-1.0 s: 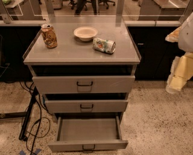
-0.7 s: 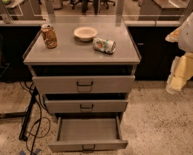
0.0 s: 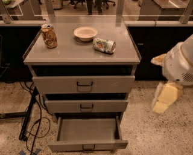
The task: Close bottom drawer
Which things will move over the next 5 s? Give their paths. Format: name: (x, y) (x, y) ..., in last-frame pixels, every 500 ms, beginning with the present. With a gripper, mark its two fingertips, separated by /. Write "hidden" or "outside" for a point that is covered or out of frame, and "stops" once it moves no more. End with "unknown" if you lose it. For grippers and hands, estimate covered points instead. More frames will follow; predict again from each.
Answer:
robot gripper with yellow fingers: (151, 61)/(154, 113) (138, 89)/(138, 122) (132, 103)/(131, 125) (129, 111)/(128, 125) (127, 119)/(126, 125) (122, 130)/(121, 135) (119, 140)/(119, 143) (118, 140)/(118, 143) (117, 142)/(116, 145) (116, 146)/(116, 148) (115, 149)/(115, 152)

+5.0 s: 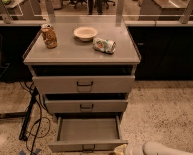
grey drawer with black handle: (88, 134) (88, 134) (88, 134) (88, 134) (88, 134) (88, 134) (88, 134) (88, 133) (88, 133) (88, 126) (89, 121)
robot gripper with yellow fingers: (115, 149)/(115, 152) (112, 148)/(112, 151) (109, 147)/(109, 150) (109, 148)/(108, 150) (108, 149)/(108, 151) (107, 149)/(107, 152) (107, 149)/(107, 152) (107, 148)/(106, 152) (106, 145)/(102, 153) (109, 134)/(101, 150) (102, 127)/(97, 137)

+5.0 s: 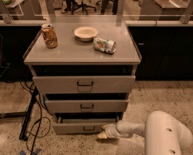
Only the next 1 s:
grey drawer with black handle: (89, 121) (89, 119) (89, 116)
robot gripper with yellow fingers: (102, 127)/(97, 137) (102, 123)/(97, 136) (103, 120)/(96, 136)

